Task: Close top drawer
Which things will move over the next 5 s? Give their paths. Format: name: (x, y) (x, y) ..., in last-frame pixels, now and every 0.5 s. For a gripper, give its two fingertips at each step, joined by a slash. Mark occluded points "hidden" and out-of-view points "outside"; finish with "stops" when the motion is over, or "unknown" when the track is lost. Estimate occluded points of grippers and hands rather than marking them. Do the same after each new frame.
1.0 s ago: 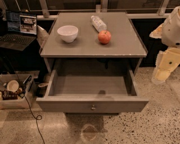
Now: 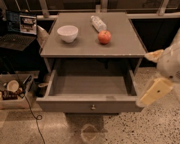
robot gripper: (145, 56)/(139, 104) (125, 70)/(116, 111) (113, 77)/(103, 113) (108, 82)/(98, 115) (108, 86)/(96, 119) (107, 94)/(95, 120) (102, 101)/(95, 115) (99, 106)/(98, 110) (100, 108)/(99, 111) (100, 113)/(99, 116) (99, 110)/(98, 112)

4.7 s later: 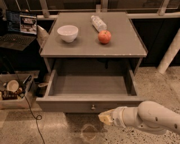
gray top drawer: (93, 84) (93, 82) (92, 81) (92, 79) (92, 78) (92, 76) (92, 74) (92, 72) stops
robot gripper: (100, 114)/(99, 116) (99, 108)/(98, 110) (99, 103)/(98, 105) (100, 98)/(99, 100) (100, 94)/(100, 95) (101, 89)/(100, 91) (102, 84)/(101, 86) (102, 78)/(101, 79) (102, 75)/(101, 77) (108, 77)/(101, 82) (124, 84)/(99, 101)

